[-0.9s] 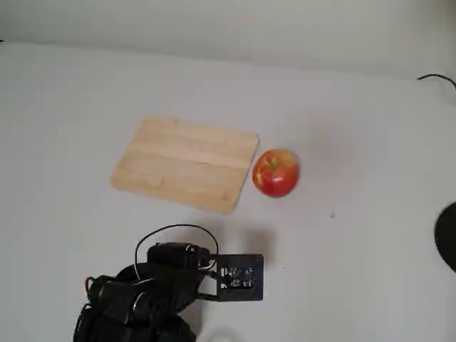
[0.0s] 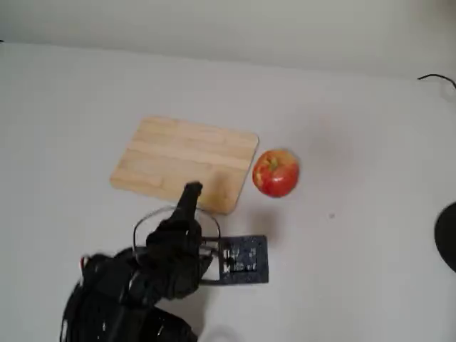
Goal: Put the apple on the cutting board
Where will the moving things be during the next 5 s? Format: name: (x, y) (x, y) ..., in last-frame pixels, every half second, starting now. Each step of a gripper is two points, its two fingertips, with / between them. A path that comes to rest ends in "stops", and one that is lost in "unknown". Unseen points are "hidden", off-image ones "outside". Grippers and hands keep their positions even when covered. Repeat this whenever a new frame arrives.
red apple: (276, 172) (276, 172) (276, 172) (276, 172) (276, 172) (265, 159) (201, 153) (176, 149) stops
black robot gripper: (195, 184)/(193, 190) (247, 130)/(239, 157) (276, 135)/(261, 184) (280, 144)/(264, 189) (280, 151)/(266, 191) (268, 140)/(256, 176) (198, 134)/(197, 171) (172, 129)/(176, 169) (165, 113)/(171, 159) (147, 55)/(158, 118) (184, 130)/(185, 151)

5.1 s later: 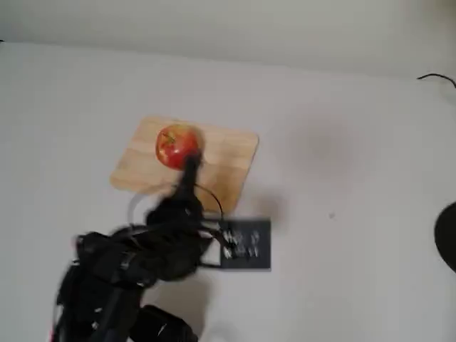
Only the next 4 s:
black robot gripper: (195, 154)/(192, 164) (197, 253)/(196, 259) stops

